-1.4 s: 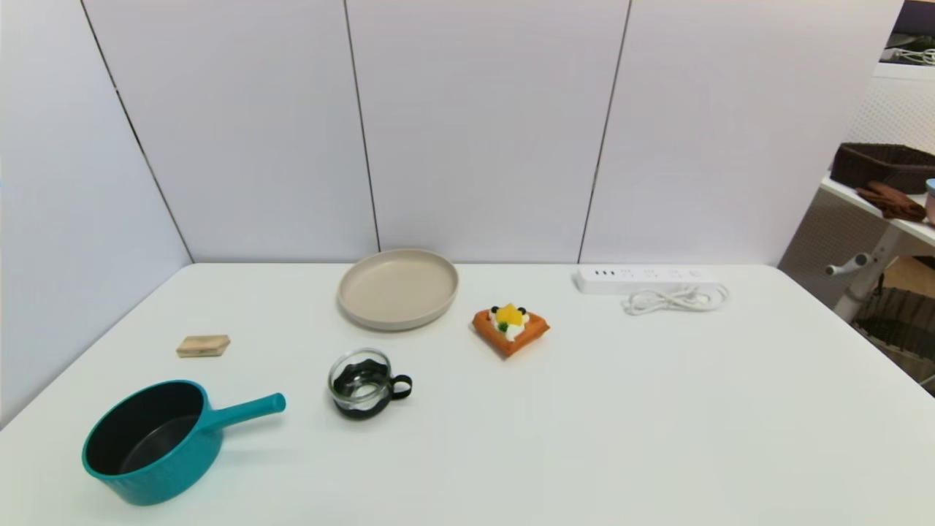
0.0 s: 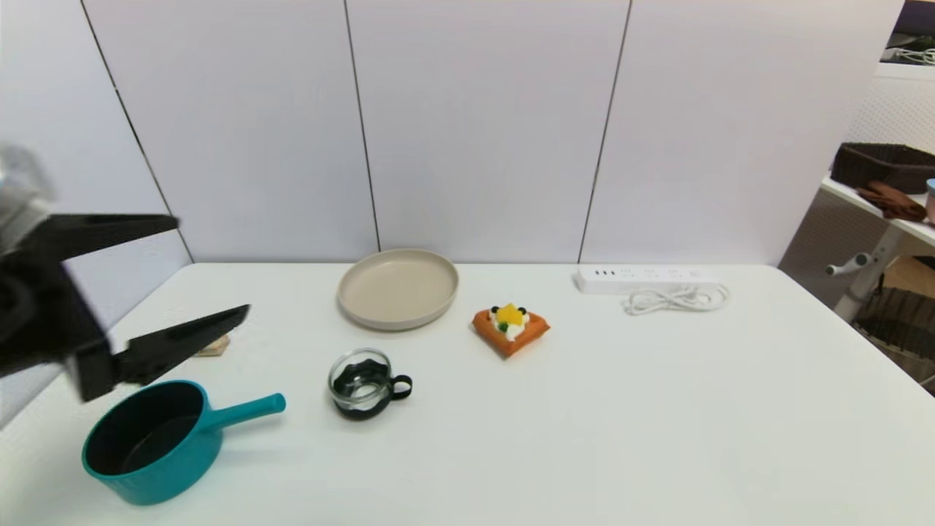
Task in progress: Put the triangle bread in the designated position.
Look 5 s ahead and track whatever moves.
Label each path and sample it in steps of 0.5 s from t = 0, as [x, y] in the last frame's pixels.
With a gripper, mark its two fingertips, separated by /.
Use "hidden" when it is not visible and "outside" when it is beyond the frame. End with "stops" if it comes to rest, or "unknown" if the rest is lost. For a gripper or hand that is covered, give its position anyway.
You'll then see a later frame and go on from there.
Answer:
triangle bread with fruit topping: [510, 329] [510, 329] [510, 329] [510, 329] [510, 329] [512, 325] [517, 304] [500, 268] [362, 204] [134, 253] [31, 348]
robot's left gripper: [188, 225]/[257, 311] [481, 250]/[521, 315] [500, 289]/[544, 341] [507, 290]/[552, 336] [500, 302]/[542, 346] [494, 307]/[535, 349] [500, 317]/[526, 344] [502, 258]/[530, 282] [350, 183]/[384, 202] [80, 258]/[136, 267] outside/[40, 359]

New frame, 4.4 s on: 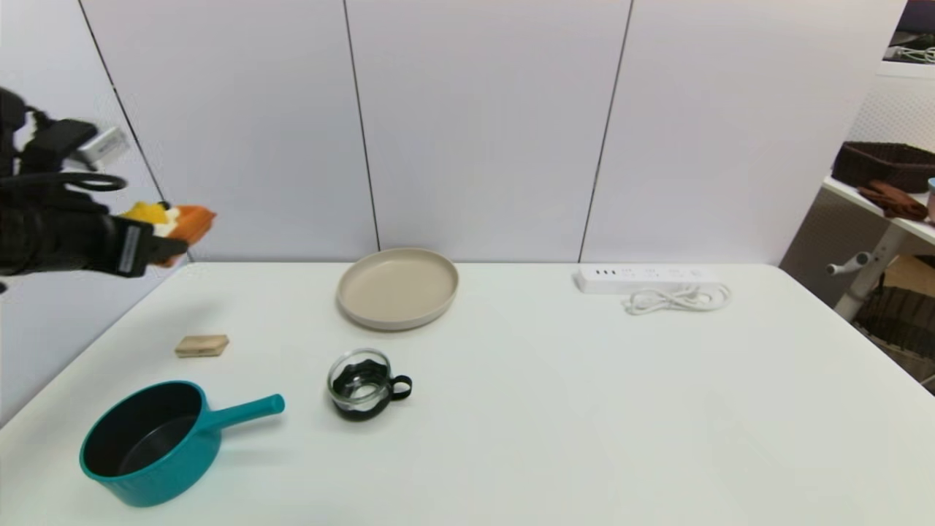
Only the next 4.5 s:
triangle bread with fruit topping: [164, 232] [26, 332] [47, 401] [58, 419] [57, 435] [56, 450] stops
robot's left gripper: [134, 232]/[185, 244] outside/[37, 347] [10, 420]/[67, 416] [19, 430]/[85, 424] [15, 417]/[98, 408] outside/[88, 369] outside/[69, 433] outside outside outside

